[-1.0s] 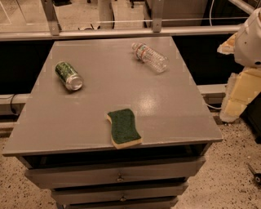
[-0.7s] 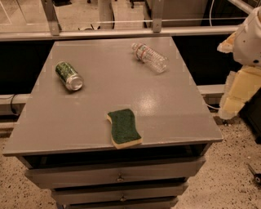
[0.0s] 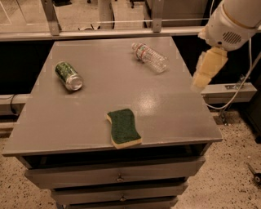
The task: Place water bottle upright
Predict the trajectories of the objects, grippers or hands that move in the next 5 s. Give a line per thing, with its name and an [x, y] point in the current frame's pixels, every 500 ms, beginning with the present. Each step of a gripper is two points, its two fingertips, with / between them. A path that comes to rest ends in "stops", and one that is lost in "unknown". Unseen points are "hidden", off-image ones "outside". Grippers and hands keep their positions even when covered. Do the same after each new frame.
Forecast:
clear plastic water bottle: [151, 58] [151, 58] [151, 58] [151, 58] [151, 58] [151, 58] [151, 58] [153, 59] [154, 57] [157, 49] [161, 44]
robot gripper with yellow fingers: [195, 89]/[199, 36] [170, 73]/[181, 32] [153, 65]/[168, 32] [141, 62]/[158, 34] [128, 58]/[147, 36] [128, 62]/[148, 40] [128, 65]/[149, 43] [130, 64]/[148, 45] [136, 60]/[143, 50] [138, 49]/[143, 40] [140, 42]/[143, 31]

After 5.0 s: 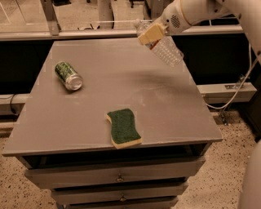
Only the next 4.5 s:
clear plastic water bottle: [161, 44] [154, 43] [148, 44] [143, 49] [140, 56] [142, 58] stops
robot gripper with yellow fingers: [140, 42]/[143, 31] [138, 38]/[142, 26] [135, 38]/[141, 25] [132, 44]/[139, 32] [132, 50]/[139, 39] [134, 51]/[142, 40] [137, 53]/[144, 42] [140, 57]/[147, 42] [145, 67]/[152, 40] [152, 67]/[155, 38]

